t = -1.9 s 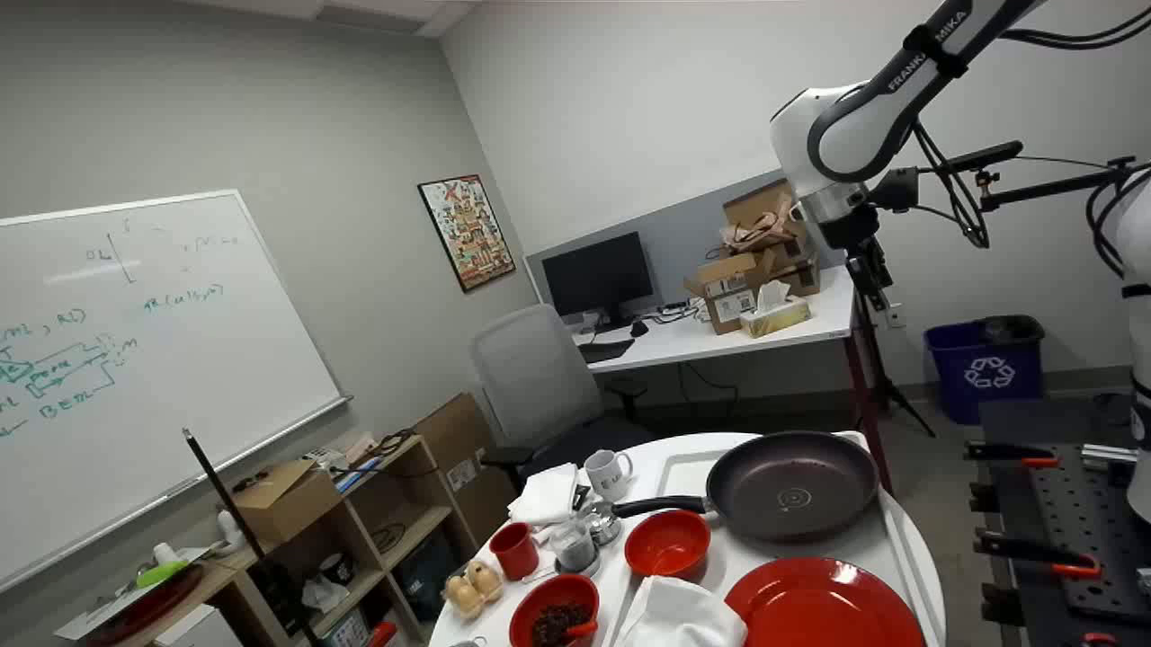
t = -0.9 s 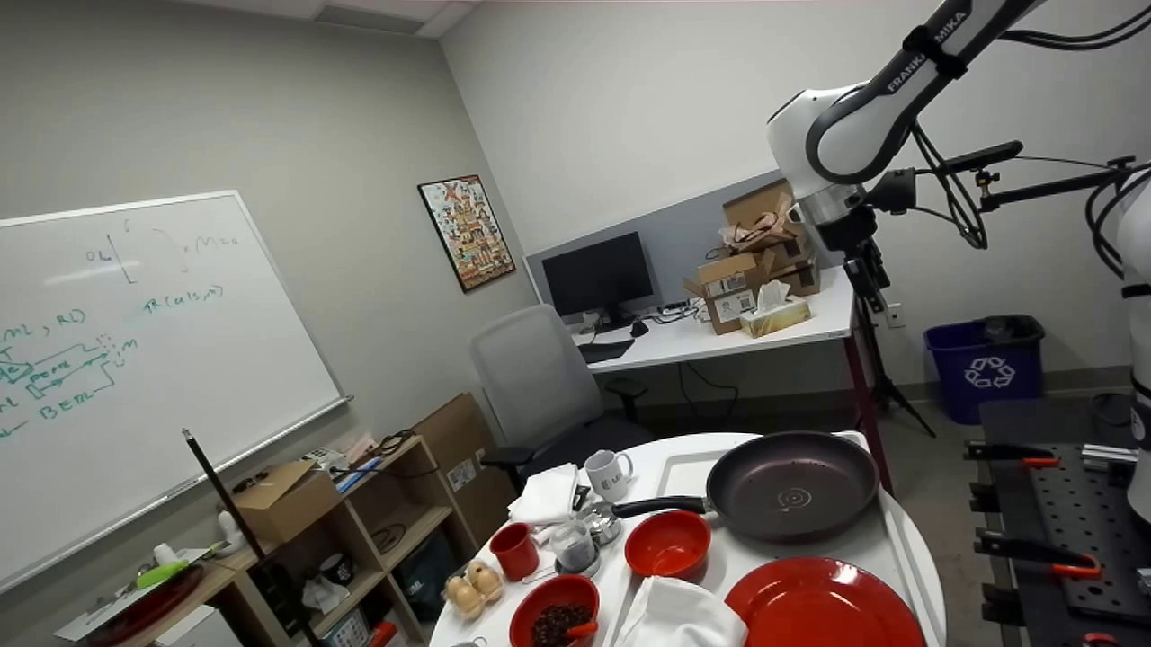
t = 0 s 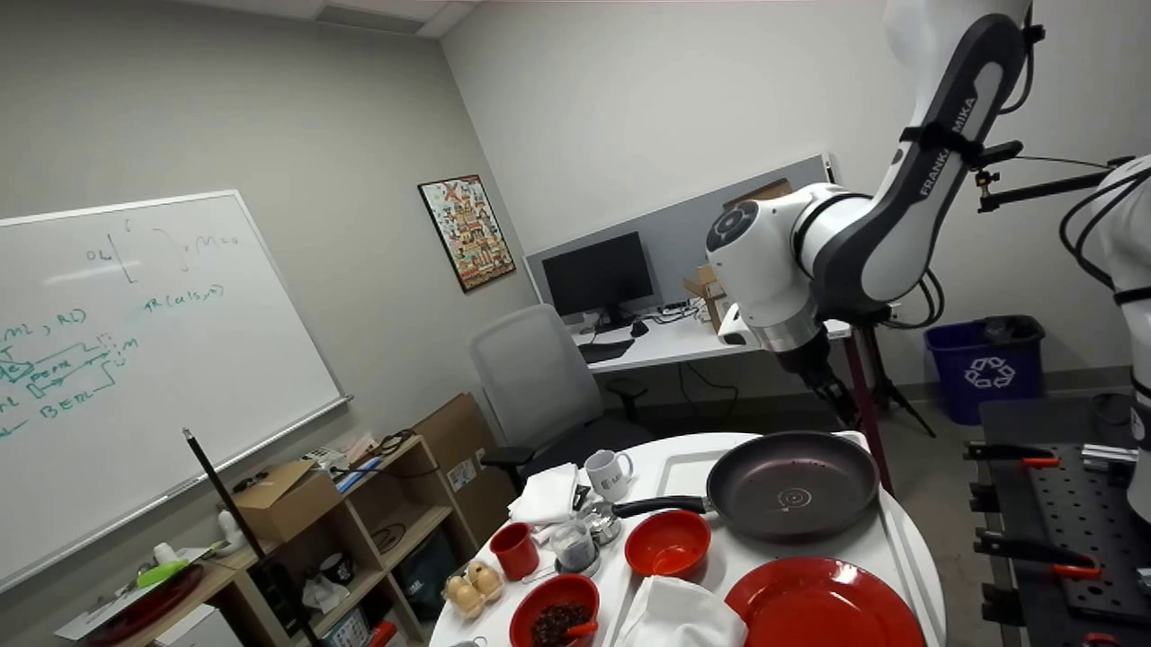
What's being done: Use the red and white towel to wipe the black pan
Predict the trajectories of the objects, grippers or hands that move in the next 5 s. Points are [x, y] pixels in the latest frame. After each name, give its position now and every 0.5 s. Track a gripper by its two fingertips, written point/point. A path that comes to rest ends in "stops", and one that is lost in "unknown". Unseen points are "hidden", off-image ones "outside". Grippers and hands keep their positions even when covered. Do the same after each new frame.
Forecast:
gripper: [810, 385]/[843, 421] [780, 433]/[833, 464] [742, 502]/[804, 524] [734, 548]/[800, 568] [736, 544]/[799, 563] [738, 570]/[802, 586] [712, 604]/[778, 617] [702, 622]/[765, 632] [695, 633]/[756, 643] [697, 639]/[731, 645] [701, 645]/outside

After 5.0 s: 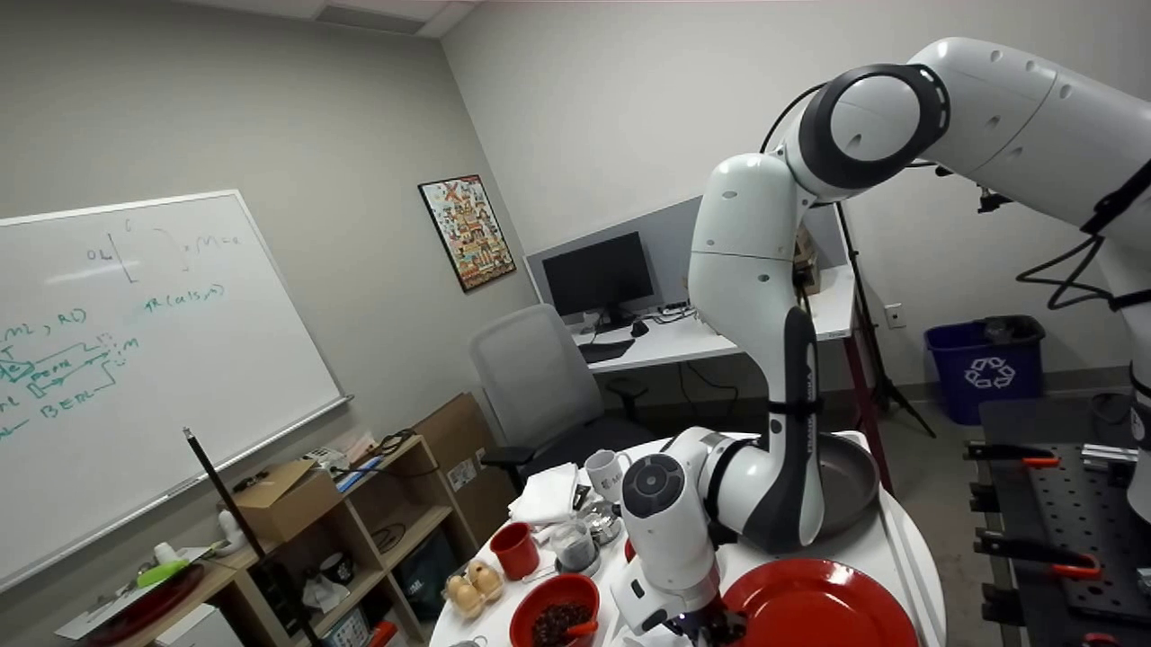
white towel with red stripes: [669, 634] [641, 633] [614, 631] [597, 618] [623, 562] [649, 505] [689, 477] [740, 474] [774, 461] [787, 459] [789, 464]
gripper: [701, 645]/outside outside outside [607, 588]/[613, 594] [643, 514]/[646, 520] [673, 466]/[672, 469] [702, 445]/[699, 447] [754, 443]/[750, 445] [781, 429]/[776, 431] [782, 430]/[777, 432] [784, 438]/[779, 440]

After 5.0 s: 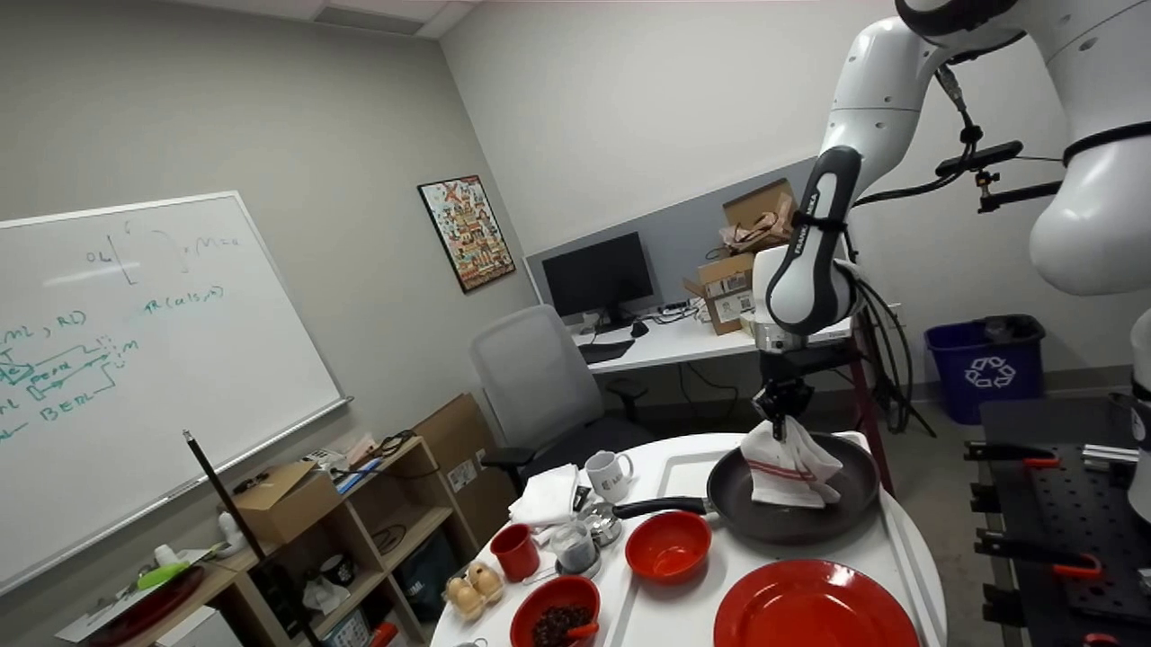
white towel with red stripes: [789, 464] [791, 465] [790, 465] [772, 462] [770, 475] [782, 488] [795, 498] [812, 486] [810, 470] [775, 458] [761, 469]
gripper: [784, 438]/[779, 440] [801, 449]/[796, 451] [798, 448]/[793, 450] [781, 442]/[776, 443] [776, 460]/[771, 462] [781, 478]/[777, 481] [811, 497]/[809, 501] [846, 468]/[844, 472] [829, 450]/[827, 454] [779, 432]/[777, 436] [755, 438]/[752, 442]

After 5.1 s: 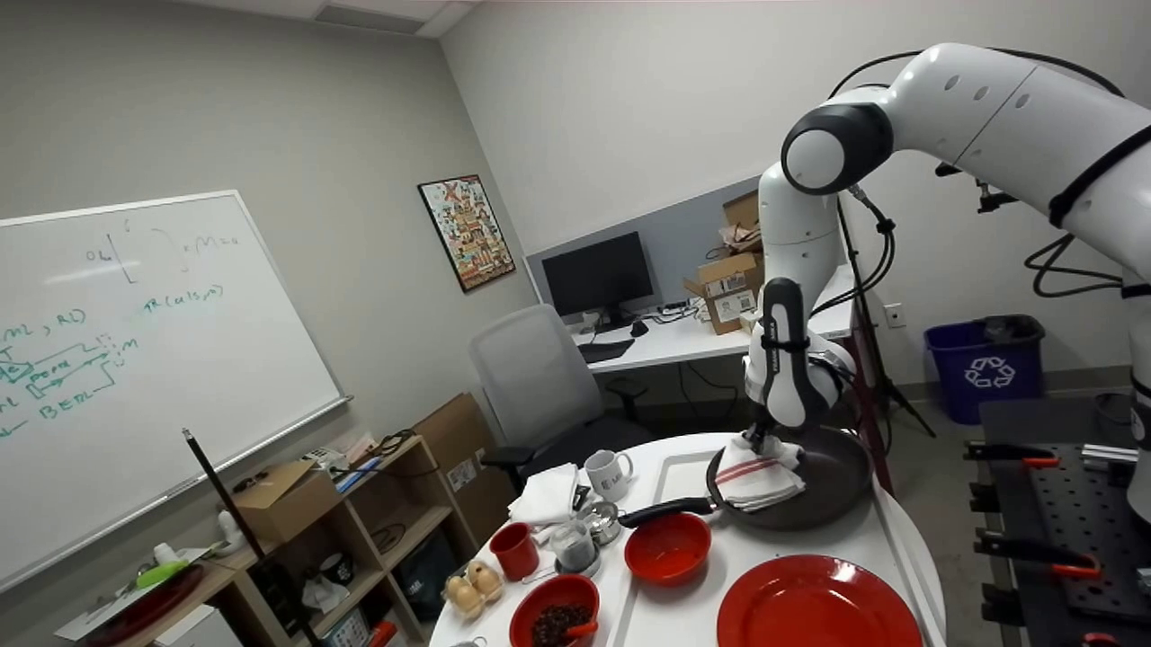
white towel with red stripes: [759, 473] [772, 483] [790, 491] [808, 496] [802, 489] [779, 474] [759, 457] [759, 467] [773, 480] [793, 490] [808, 496]
gripper: [757, 446]/[755, 450] [773, 468]/[771, 472] [793, 487]/[792, 491] [820, 495]/[820, 499] [815, 482]/[814, 486] [776, 443]/[774, 446] [757, 423]/[754, 426] [763, 440]/[761, 443] [785, 464]/[784, 467] [804, 482]/[803, 486] [829, 498]/[829, 502]

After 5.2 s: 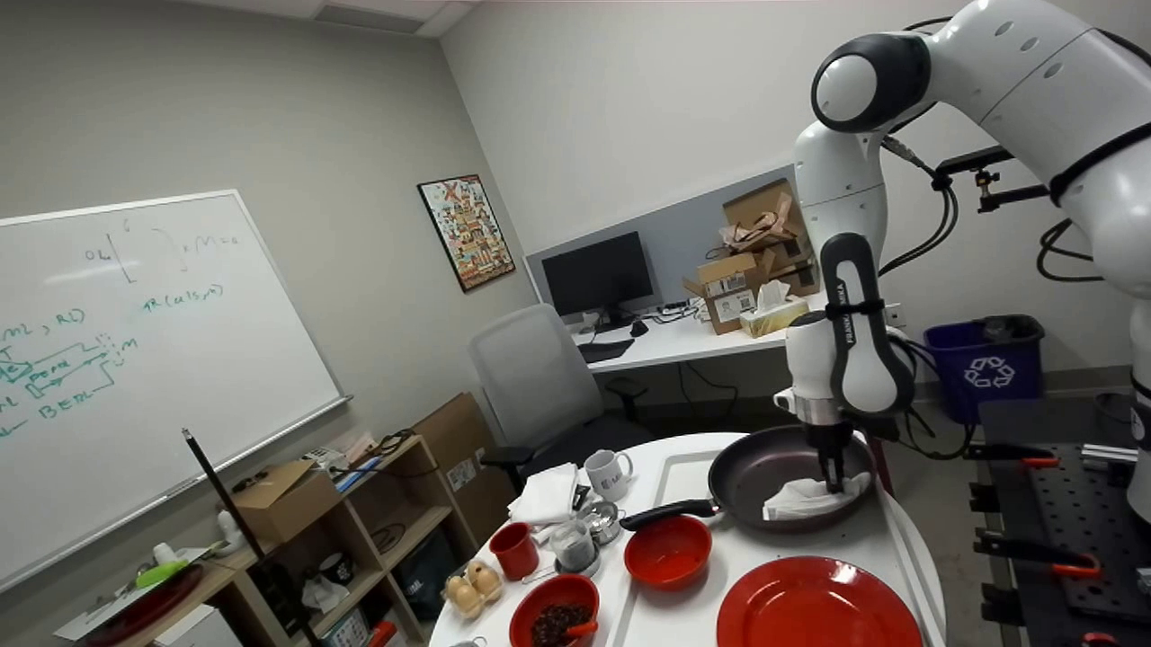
white towel with red stripes: [813, 498] [816, 499] [806, 489] [784, 474] [735, 454] [708, 445] [722, 461] [719, 490] [714, 496] [706, 515] [697, 541]
gripper: [835, 501]/[836, 505] [838, 500]/[838, 505] [816, 474]/[815, 478] [795, 450]/[794, 453] [729, 424]/[727, 427] [704, 414]/[702, 417] [730, 426]/[728, 428] [732, 452]/[729, 454] [720, 458]/[715, 461] [713, 465]/[708, 469] [697, 497]/[690, 502]

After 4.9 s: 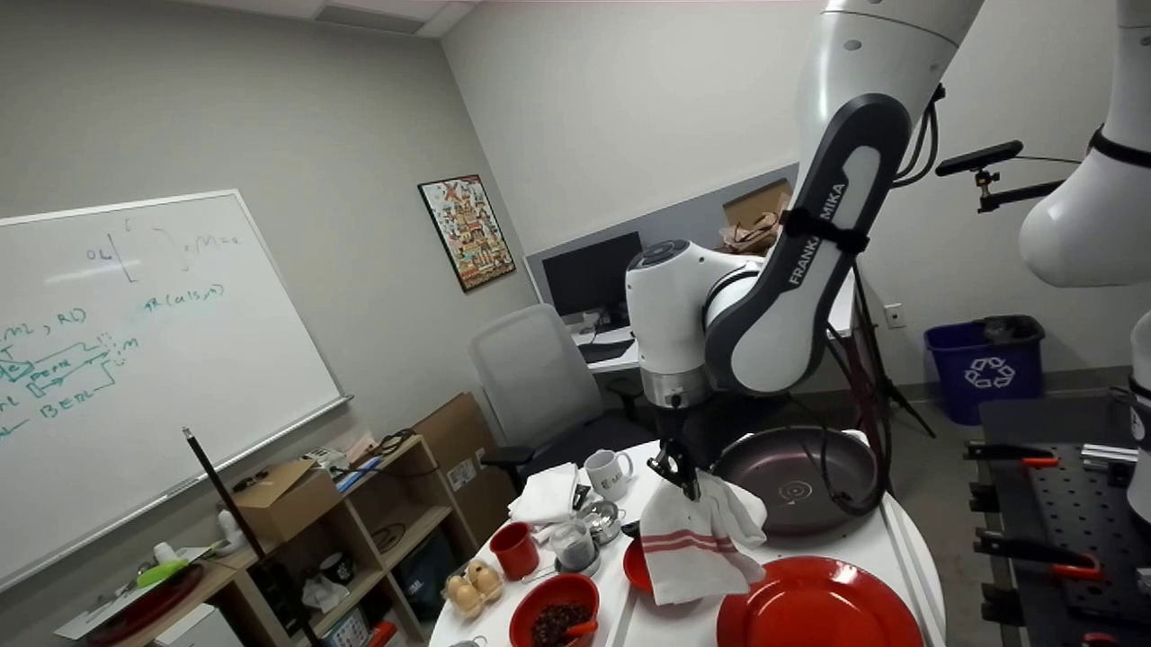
white towel with red stripes: [698, 537] [694, 561] [699, 573] [704, 584] [702, 591] [698, 596] [694, 602] [690, 612] [683, 622] [678, 633] [674, 638]
gripper: [699, 492]/[693, 496] [693, 517]/[687, 521] [696, 519]/[689, 523] [706, 538]/[699, 542] [700, 549]/[693, 553] [696, 557]/[689, 561] [693, 560]/[686, 565] [687, 572]/[681, 578] [676, 594]/[669, 599] [663, 610]/[656, 615] [655, 630]/[649, 635]

